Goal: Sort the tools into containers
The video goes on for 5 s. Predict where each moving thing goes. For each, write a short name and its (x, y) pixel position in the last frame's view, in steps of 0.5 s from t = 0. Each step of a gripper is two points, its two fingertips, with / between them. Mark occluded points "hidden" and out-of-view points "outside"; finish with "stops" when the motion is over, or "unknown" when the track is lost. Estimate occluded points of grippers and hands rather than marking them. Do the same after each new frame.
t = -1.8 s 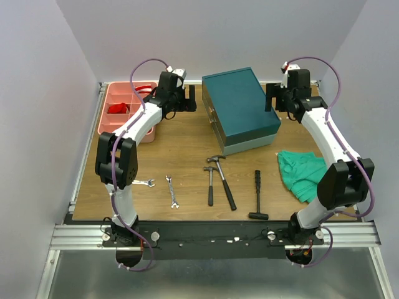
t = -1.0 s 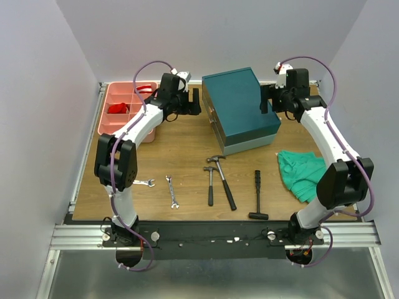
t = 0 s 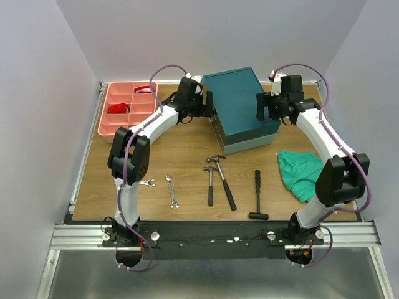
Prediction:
black mallet: (258, 196) (258, 196) (258, 196) (258, 196) (258, 196) (259, 196) (260, 196) (261, 196) (239, 165) (215, 131) (203, 113)
upper transparent drawer: (236, 110) (223, 111) (218, 112) stops
robot's left gripper: (194, 112)/(211, 112) (176, 114)/(195, 115) (159, 122)/(179, 125) (144, 132)/(160, 147) (165, 153)/(175, 171) (147, 139)/(164, 153) (126, 138)/(147, 147) (117, 139)/(139, 144) (125, 140)/(146, 146) (126, 139)/(146, 145) (126, 143)/(147, 148)
robot's right gripper: (258, 116)/(277, 112) (258, 115)/(277, 112) (257, 115)/(276, 111) (260, 116)/(280, 112) (264, 144)/(279, 130) (265, 200)/(259, 180) (266, 208)/(254, 197) (263, 212)/(258, 209) (247, 186)/(247, 186) (203, 123)/(203, 123) (196, 88)/(196, 88)

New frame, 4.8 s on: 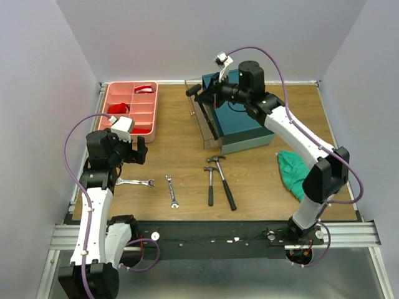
black mallet: (203, 112) (201, 115) (200, 118) (206, 120) (212, 121) stops
large claw hammer: (223, 182) (223, 182) (223, 182) (223, 182) (223, 182) (223, 182) (223, 182) (224, 184) (222, 175) (205, 108) (200, 109)
small claw hammer: (211, 186) (211, 186) (211, 186) (211, 186) (211, 186) (211, 186) (210, 187) (205, 191) (205, 195) stops
robot's left gripper: (126, 142)/(147, 147) (128, 144)/(148, 149) (128, 144)/(148, 148) (128, 140)/(148, 144) (128, 137)/(148, 138) (124, 137)/(145, 137) (123, 140)/(144, 140) (121, 139)/(142, 139) (121, 138)/(142, 137) (119, 134)/(140, 133) (118, 134)/(139, 133)
robot's right gripper: (196, 98)/(196, 98) (195, 93)/(195, 93) (192, 103)/(195, 103) (206, 95)/(215, 93) (228, 153)/(237, 149) (222, 182)/(231, 176) (220, 186)/(226, 181) (223, 182)/(223, 182) (222, 173)/(222, 173) (206, 110)/(206, 110) (201, 108)/(201, 108)

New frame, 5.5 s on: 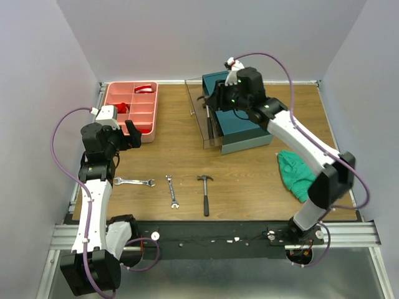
small claw hammer: (205, 196) (205, 196) (205, 196) (200, 183) (194, 167) (199, 115) (204, 103) (203, 114) hidden hidden hidden
upper transparent drawer: (218, 112) (218, 112) (218, 112) (218, 112) (218, 112) (218, 112) (218, 112) (218, 112) (222, 112) (228, 111) (235, 110)
robot's left gripper: (119, 132)/(139, 131) (114, 132)/(135, 129) (103, 136)/(125, 131) (97, 137)/(119, 128) (96, 139)/(118, 129) (110, 126)/(131, 122) (121, 116)/(142, 117) (160, 114)/(170, 115) (185, 114)/(185, 114) (201, 117)/(201, 117) (214, 114)/(214, 114)
robot's right gripper: (206, 103)/(213, 102) (208, 171)/(215, 167) (205, 185)/(212, 182) (198, 192)/(202, 190) (202, 188)/(202, 188) (204, 95)/(204, 95) (199, 104)/(206, 102) (239, 82)/(242, 81) (262, 90)/(262, 90) (261, 99)/(261, 99) (260, 101)/(260, 101)

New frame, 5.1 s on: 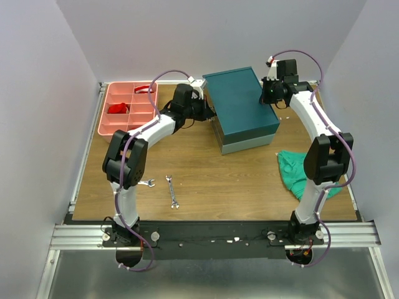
lower transparent drawer: (235, 119) (235, 119) (235, 119) (235, 119) (235, 119) (230, 120) (215, 123) (206, 125) stops
robot's left gripper: (214, 114)/(214, 114) (199, 115)/(210, 115) (197, 122)/(208, 121) (198, 124)/(209, 122) (199, 123)/(210, 120) (195, 123)/(207, 120) (173, 130)/(186, 126) (164, 127)/(179, 123) (150, 128)/(163, 142) (166, 170)/(162, 184) (169, 170)/(165, 176)
robot's right gripper: (260, 101)/(260, 101) (260, 101)/(260, 101) (260, 101)/(260, 101) (260, 101)/(260, 101) (260, 101)/(260, 101) (261, 101)/(261, 101) (264, 100)/(264, 100) (264, 100)/(264, 100) (263, 96)/(270, 94) (251, 117)/(259, 113) (255, 132)/(263, 128)

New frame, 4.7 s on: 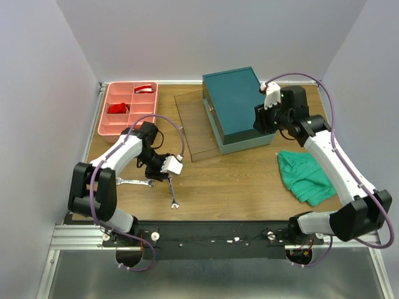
small silver wrench: (172, 192) (172, 192) (177, 188) (184, 183) (186, 183) (188, 181) (187, 180) (186, 180) (186, 178) (186, 175) (186, 173)
robot's left gripper: (167, 171)/(163, 181) (168, 172)/(164, 178) (169, 175)/(165, 180) (166, 181)/(166, 181) (168, 182)/(168, 182) (170, 181)/(170, 181) (171, 182)/(171, 182) (172, 181)/(172, 181) (173, 179)/(173, 179) (171, 176)/(171, 179) (175, 180)/(174, 187)
robot's right gripper: (254, 125)/(262, 121) (255, 133)/(263, 128) (255, 132)/(263, 128) (255, 132)/(263, 128) (225, 152)/(229, 146) (205, 184)/(206, 179) (193, 189)/(194, 184) (187, 191)/(189, 185) (189, 189)/(189, 189) (189, 181)/(190, 172) (194, 175)/(195, 165)

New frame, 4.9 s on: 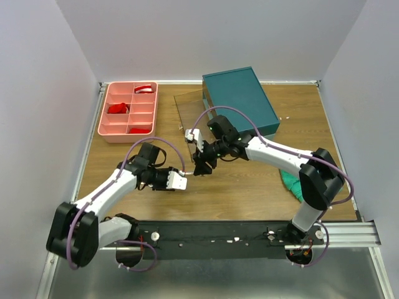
robot's left gripper: (174, 180)/(173, 187) (173, 177)/(172, 183) (172, 170)/(171, 176) (170, 172)/(169, 176) (172, 172)/(170, 178) (173, 173)/(171, 178) (171, 176)/(171, 176) (172, 173)/(172, 173) (171, 175)/(171, 175) stops
robot's right gripper: (194, 174)/(195, 165) (198, 176)/(199, 166) (199, 175)/(200, 165) (200, 175)/(201, 165) (200, 174)/(202, 164) (202, 172)/(203, 163) (201, 177)/(202, 168) (194, 179)/(194, 169) (193, 181)/(193, 170) (191, 181)/(191, 171) (189, 181)/(189, 181)

